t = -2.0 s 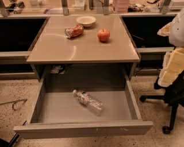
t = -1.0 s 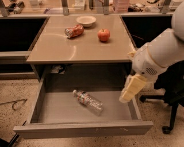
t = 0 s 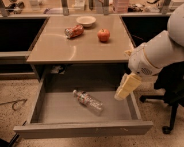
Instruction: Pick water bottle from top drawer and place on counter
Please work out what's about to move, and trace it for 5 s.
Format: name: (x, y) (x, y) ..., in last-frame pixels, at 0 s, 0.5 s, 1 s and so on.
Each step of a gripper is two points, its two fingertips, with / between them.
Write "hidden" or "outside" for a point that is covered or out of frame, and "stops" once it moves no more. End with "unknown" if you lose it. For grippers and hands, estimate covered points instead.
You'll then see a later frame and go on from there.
robot gripper with yellow fingers: (117, 98)/(125, 52) (105, 103)/(111, 61) (97, 105)/(102, 65) (85, 110)/(93, 72) (78, 113)/(87, 78) (75, 112)/(86, 81) (78, 109)/(89, 79) (79, 113)/(91, 84) (81, 116)/(94, 88) (83, 118)/(97, 90) (84, 116)/(96, 93)

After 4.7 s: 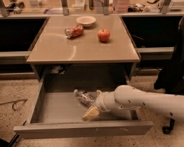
clear plastic water bottle: (89, 101) (88, 101) (87, 101) (83, 89) (79, 78) (76, 67) (74, 58) (70, 48) (68, 47) (68, 51) (68, 52)
robot gripper with yellow fingers: (84, 119)/(98, 91) (84, 115)/(95, 94) (85, 110)/(92, 96) (82, 98)/(89, 85) (80, 86)/(85, 74) (78, 76)/(83, 63) (76, 67)/(82, 53) (73, 57)/(78, 44) (72, 55)/(76, 43) (71, 57)/(75, 45) (71, 59)/(75, 46)

